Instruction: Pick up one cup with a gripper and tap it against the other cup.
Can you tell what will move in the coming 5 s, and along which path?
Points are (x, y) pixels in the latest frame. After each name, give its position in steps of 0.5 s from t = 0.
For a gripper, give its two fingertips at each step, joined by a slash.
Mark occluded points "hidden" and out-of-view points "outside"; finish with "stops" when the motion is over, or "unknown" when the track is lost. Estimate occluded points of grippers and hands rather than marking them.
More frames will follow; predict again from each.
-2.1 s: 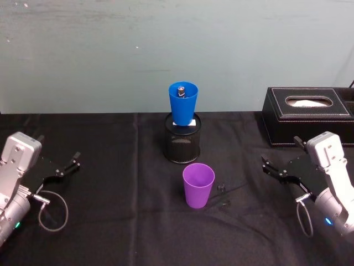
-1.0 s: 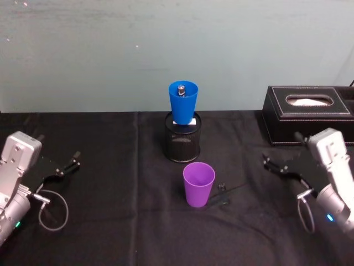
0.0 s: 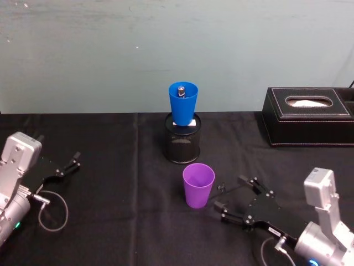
purple plastic cup: (198, 185) (198, 185) (198, 185) (198, 184) (198, 182) (195, 164) (194, 143) stops
robot's right gripper: (216, 205)/(238, 180) (199, 198)/(221, 174) (187, 190)/(208, 167) (183, 185)/(204, 163) (185, 183)/(202, 166) (180, 156)/(196, 138) (178, 139)/(195, 120) stops

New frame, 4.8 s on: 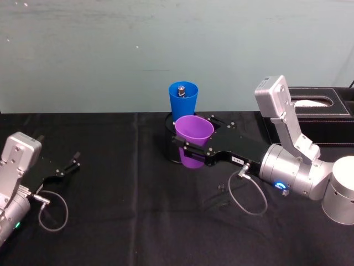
purple plastic cup: (194, 141) (194, 141) (194, 141) (193, 140) (190, 134) (187, 117) (188, 108) (188, 102) (188, 98) (188, 93) (187, 93)
robot's right gripper: (178, 140)/(195, 121) (178, 140)/(195, 121) (178, 140)/(195, 121) (178, 140)/(195, 121) (175, 132)/(193, 115) (172, 115)/(190, 100) (173, 105)/(191, 91) (173, 100)/(192, 85) (174, 94)/(193, 80) (173, 91)/(192, 77) (173, 90)/(191, 77)

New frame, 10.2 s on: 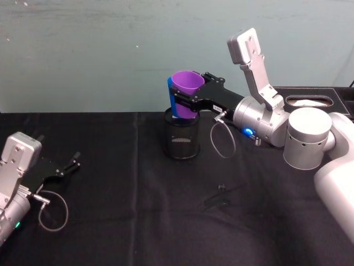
purple plastic cup: (187, 93) (187, 93) (187, 93) (187, 93) (186, 95) (187, 112) (191, 142) (192, 164) (191, 173) (190, 178) (189, 184)
robot's right gripper: (172, 90)/(191, 77) (173, 90)/(191, 77) (172, 90)/(191, 77) (172, 90)/(191, 77) (172, 90)/(191, 77) (169, 110)/(188, 95) (178, 141)/(198, 126) (177, 165)/(196, 149) (176, 176)/(194, 160) (175, 183)/(193, 167) (174, 184)/(194, 165)

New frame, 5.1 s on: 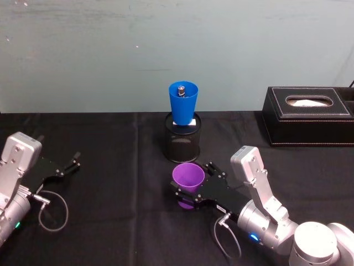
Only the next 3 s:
robot's right gripper: (173, 185)/(195, 165) (171, 179)/(196, 156) (197, 147)/(227, 132) (229, 148)/(262, 140) stops

